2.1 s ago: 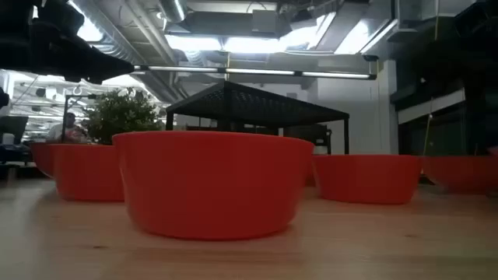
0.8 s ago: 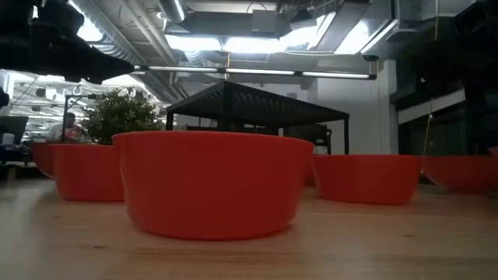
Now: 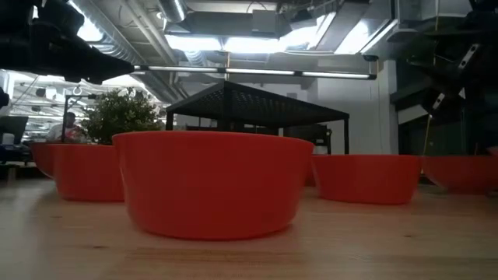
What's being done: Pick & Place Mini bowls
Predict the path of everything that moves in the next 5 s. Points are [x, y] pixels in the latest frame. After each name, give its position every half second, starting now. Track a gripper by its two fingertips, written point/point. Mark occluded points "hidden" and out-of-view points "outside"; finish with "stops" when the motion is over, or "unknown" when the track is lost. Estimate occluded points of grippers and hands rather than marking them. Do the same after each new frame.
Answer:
robot's right gripper: [419, 29]/[406, 55] [411, 19]/[396, 38] [354, 8]/[352, 15] outside/[338, 4] [367, 32]/[371, 33] [371, 77]/[376, 74] [381, 127]/[388, 124] [382, 137]/[387, 133] [384, 143]/[387, 139] [390, 161]/[392, 155] [390, 159]/[391, 158]

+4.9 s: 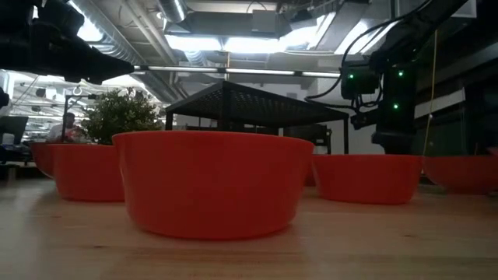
red straight-sided bowl: hidden [406, 172] [378, 122] [336, 82] [308, 78] [294, 89] [295, 92] [294, 99] stops
robot's right gripper: [389, 159]/[390, 157] [392, 150]/[393, 149] [364, 104]/[364, 104] [323, 61]/[323, 61] [303, 64]/[303, 64] [289, 76]/[289, 76] [291, 80]/[292, 80] [291, 80]/[293, 78] [276, 34]/[279, 37] [297, 14]/[299, 23] [386, 39]/[388, 43]

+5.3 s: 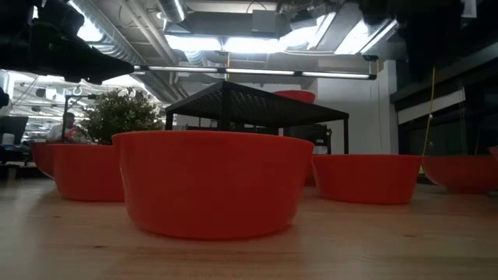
red rounded bowl: [465, 173] [465, 173] [465, 173] [465, 173] [461, 165] [456, 155] [437, 130] [394, 82] [335, 43] [278, 10] [258, 19]
robot's right gripper: [413, 76]/[418, 75] [436, 127]/[443, 123] [450, 151]/[456, 146] [452, 162]/[459, 156] [446, 158]/[448, 158] [432, 146]/[433, 146] [421, 112]/[422, 112] [368, 58]/[369, 58] [316, 17]/[317, 17] outside outside

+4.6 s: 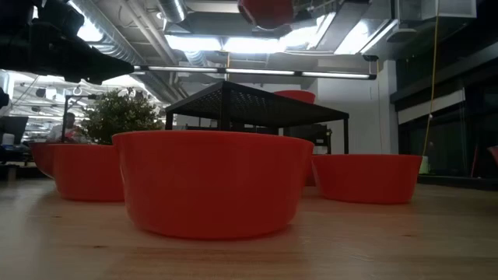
red rounded bowl: [267, 3] [255, 23] [244, 42] [239, 60] [237, 71] [238, 72] [237, 73] [239, 74] [233, 75] stops
robot's right gripper: outside outside [246, 26]/[245, 26] [238, 56]/[238, 56] [240, 59]/[239, 59] [241, 61]/[241, 61] [241, 62]/[240, 62] [238, 61]/[238, 61] [237, 60]/[237, 61] [237, 59]/[238, 62] [235, 55]/[236, 59]

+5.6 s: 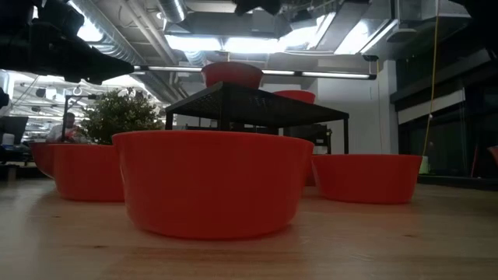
robot's right gripper: outside/[234, 4] outside outside outside [389, 70]/[369, 79] [366, 151]/[358, 148] [345, 127]/[338, 126] [332, 123]/[331, 120] [323, 127]/[326, 124] [345, 154]/[347, 148] [357, 170]/[357, 163]

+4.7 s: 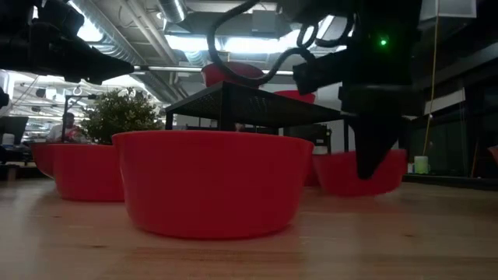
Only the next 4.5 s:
red straight-sided bowl: [360, 173] [359, 177] [377, 173] [392, 146] [372, 73] hidden [251, 0] [262, 19] [274, 41] [287, 56]
robot's right gripper: [356, 169]/[357, 162] [357, 168]/[357, 164] [373, 171]/[373, 170] [390, 126]/[390, 126] [363, 31]/[363, 31] outside outside outside [266, 25]/[266, 25] [282, 43]/[282, 43]

